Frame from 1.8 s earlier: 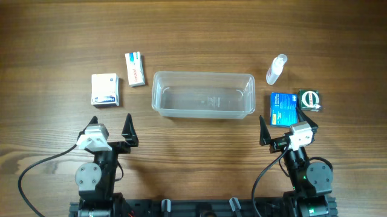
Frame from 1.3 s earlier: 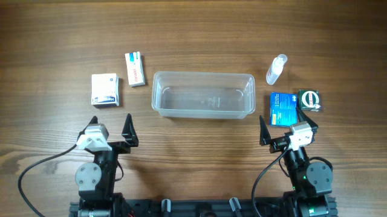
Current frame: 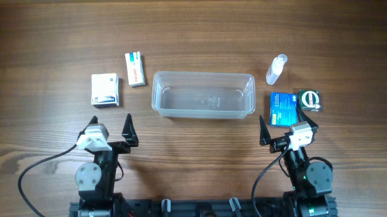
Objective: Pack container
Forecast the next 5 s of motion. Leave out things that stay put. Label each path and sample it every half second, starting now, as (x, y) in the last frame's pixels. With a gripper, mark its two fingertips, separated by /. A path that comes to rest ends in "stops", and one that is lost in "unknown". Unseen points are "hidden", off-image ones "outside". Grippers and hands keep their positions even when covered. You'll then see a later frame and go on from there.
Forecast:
robot's left gripper: (97, 117)/(128, 115) (97, 117)/(129, 115) (96, 114)/(129, 114) (90, 85)/(124, 84) (97, 86)/(128, 85) (89, 81)/(121, 80) (82, 89)/(112, 84) (88, 88)/(116, 84) (90, 87)/(117, 84) (90, 84)/(118, 83) (93, 88)/(120, 87)

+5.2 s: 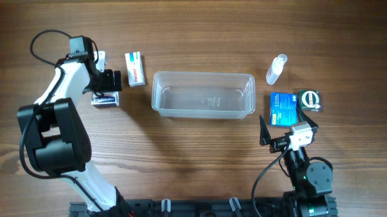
white Hansaplast box: (105, 90) (105, 90) (105, 90) (102, 87) (103, 74) (154, 75) (172, 78) (176, 85) stops
robot's left gripper: (93, 88)/(120, 86) (96, 91)/(120, 89) (98, 92)/(118, 91) (94, 87)/(114, 87) (95, 73)/(117, 72) (145, 67)/(167, 71) (161, 73)/(183, 75) (166, 82)/(189, 84) (166, 84)/(186, 86) (176, 77)/(180, 77) (177, 78)/(177, 78)

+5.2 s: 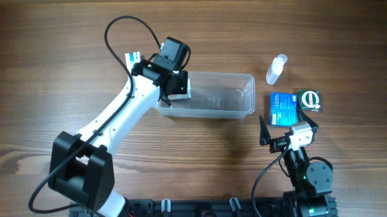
white Hansaplast box: (178, 87) (181, 98) (180, 98) (178, 98) (178, 98) (177, 98) (174, 98) (170, 98) stops
robot's left gripper: (176, 84)/(176, 84) (173, 106)/(173, 106) (183, 100)/(183, 100) (201, 96)/(201, 96) (198, 95)/(198, 95) (194, 95)/(194, 95) (187, 98)/(187, 98) (173, 71)/(184, 70) (62, 87)/(90, 65) (56, 91)/(83, 68) (56, 91)/(83, 69)
robot's right gripper: (262, 116)/(295, 108) (262, 116)/(295, 108) (262, 116)/(295, 108) (262, 116)/(295, 108) (262, 116)/(295, 108) (262, 116)/(295, 108) (262, 116)/(295, 108) (262, 116)/(295, 108) (262, 116)/(295, 108) (262, 120)/(294, 114) (263, 98)/(294, 94)

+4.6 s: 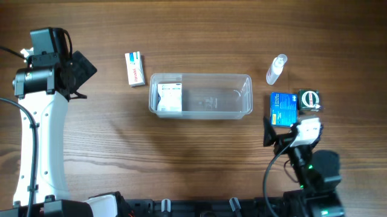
blue box: (284, 110) (284, 110) (284, 110) (286, 108) (288, 106) (291, 104) (279, 95) (220, 94) (196, 92) (197, 94) (197, 97)
robot's right gripper: (267, 116)/(300, 111) (259, 103)/(289, 98) (280, 99)/(310, 103) (271, 104)/(299, 107) (273, 106)/(293, 107) (279, 97)/(301, 100) (266, 88)/(288, 91) (198, 86)/(219, 83) (184, 85)/(205, 81) (186, 88)/(208, 86) (187, 92)/(207, 90)

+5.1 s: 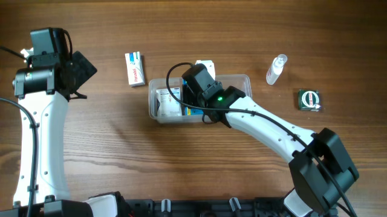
robot's right gripper: (186, 91)/(207, 90) (187, 94)/(207, 92) (186, 95)/(206, 93) (184, 96)/(207, 93) (197, 95)/(210, 92) (291, 71)/(316, 78) (308, 74)/(337, 91) (308, 75)/(338, 92) (280, 59)/(309, 64) (264, 62)/(294, 64) (264, 64)/(287, 66)

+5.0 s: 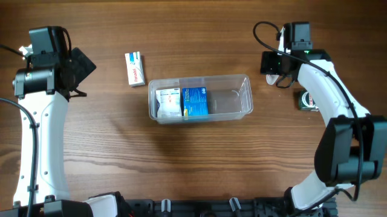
small white spray bottle: (276, 69) (276, 69) (283, 66) (271, 66) (245, 78) (234, 88) (234, 87) (236, 86) (236, 87) (236, 89) (236, 92)
robot's right gripper: (264, 64)/(287, 66) (272, 65)/(282, 66) (277, 67)/(285, 67) (273, 60)/(282, 59) (236, 75)/(244, 74) (228, 83)/(236, 82) (230, 82)/(237, 81) (231, 79)/(239, 79) (230, 79)/(240, 79) (224, 80)/(245, 78) (270, 53)/(293, 58)

